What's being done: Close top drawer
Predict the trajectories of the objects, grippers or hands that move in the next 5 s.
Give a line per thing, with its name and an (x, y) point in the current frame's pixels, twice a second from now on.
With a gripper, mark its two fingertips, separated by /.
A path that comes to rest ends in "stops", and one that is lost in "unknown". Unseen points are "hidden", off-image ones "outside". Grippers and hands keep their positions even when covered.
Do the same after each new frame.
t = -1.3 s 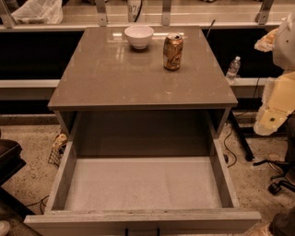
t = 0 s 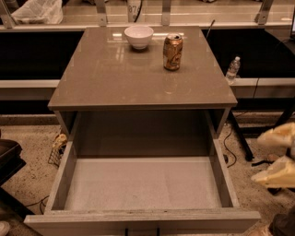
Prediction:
grey drawer with black handle: (143, 173) (143, 173) (143, 173) (143, 173) (143, 170) (143, 158) (143, 148) (143, 139) (143, 131) (143, 126) (143, 121)
robot gripper with yellow fingers: (258, 140)/(252, 178) (248, 201)/(247, 214) (236, 229)/(236, 232) (222, 227)/(222, 232) (208, 224)/(208, 229) (198, 211)/(199, 217) (192, 203)/(193, 209) (184, 188)/(184, 193) (176, 172)/(176, 177) (173, 164)/(173, 169) (168, 155)/(168, 159)

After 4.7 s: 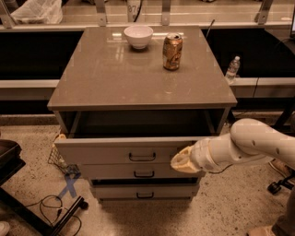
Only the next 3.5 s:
grey drawer with black handle: (143, 124) (143, 120) (143, 115) stops
robot gripper with yellow fingers: (171, 162)/(172, 166) (167, 152)/(167, 156) (161, 143)/(162, 147) (160, 143)/(161, 147) (158, 144)/(158, 148) (171, 120)/(172, 125) (185, 97)/(185, 102) (195, 82)/(195, 87)

